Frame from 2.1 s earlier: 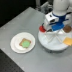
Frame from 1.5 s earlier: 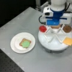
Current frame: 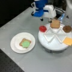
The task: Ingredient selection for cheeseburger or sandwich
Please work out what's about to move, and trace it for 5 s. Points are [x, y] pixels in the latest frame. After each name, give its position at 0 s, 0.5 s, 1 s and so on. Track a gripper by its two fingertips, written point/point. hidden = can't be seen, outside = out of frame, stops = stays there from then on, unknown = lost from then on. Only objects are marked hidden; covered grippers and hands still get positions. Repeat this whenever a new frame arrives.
gripper: [43, 21]/[50, 23] [40, 20]/[46, 21] [40, 20]/[44, 19] [40, 20]/[43, 18] [39, 20]/[42, 17] [39, 21]/[41, 17] [39, 23]/[40, 18] [40, 24]/[41, 19] [40, 25]/[42, 20] [40, 25]/[42, 20] [41, 24]/[42, 21]

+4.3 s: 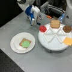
gripper: [40, 25]/[42, 20] [41, 25]/[42, 21] [41, 24]/[41, 22] [42, 24]/[42, 24] [41, 25]/[42, 23] [41, 26]/[42, 22] [41, 27]/[42, 23] [40, 28]/[42, 23] [40, 29]/[42, 24] [40, 29]/[42, 25] [41, 28]/[42, 26]

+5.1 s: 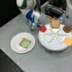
red tomato slice: [43, 29] [43, 29] [42, 28] [41, 26] [38, 25] [34, 25] [32, 27] [29, 30] [25, 35] [23, 37] [22, 37]
gripper: [41, 28]/[42, 27] [41, 28]/[41, 27] [41, 27]/[41, 27] [40, 25]/[40, 25] [37, 24]/[37, 23] [32, 23]/[32, 23] [31, 25]/[31, 25] [27, 29]/[27, 29] [23, 33]/[23, 33] [21, 36]/[22, 35] [20, 35]/[20, 35]

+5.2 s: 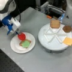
red tomato slice: [22, 37] [21, 39] [21, 40] [22, 40] [22, 40] [23, 41] [23, 41] [23, 41] [23, 41] [23, 42] [25, 43]
gripper: [20, 35]/[20, 35] [19, 37]/[20, 37] [20, 38]/[20, 38] [20, 38]/[20, 38] [21, 39]/[21, 39] [21, 39]/[22, 39] [21, 40]/[22, 39] [21, 40]/[22, 40] [21, 40]/[22, 40] [21, 40]/[22, 40] [20, 40]/[23, 40]

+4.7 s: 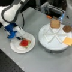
gripper: [21, 40]/[22, 40] [19, 40]/[24, 40] [19, 38]/[24, 37] [25, 29]/[30, 29] [31, 25]/[37, 27] [40, 23]/[47, 25] [47, 23]/[55, 26] [50, 25]/[59, 29] [52, 28]/[61, 31] [52, 31]/[61, 34] [52, 32]/[60, 36]

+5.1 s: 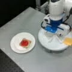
gripper: [51, 32]/[60, 36] [51, 31]/[60, 35] [51, 31]/[60, 35] [51, 31]/[59, 35] [50, 31]/[59, 35] [50, 32]/[59, 35] [50, 32]/[59, 35] [51, 32]/[60, 36] [51, 32]/[60, 36] [52, 32]/[61, 36] [52, 32]/[61, 36]

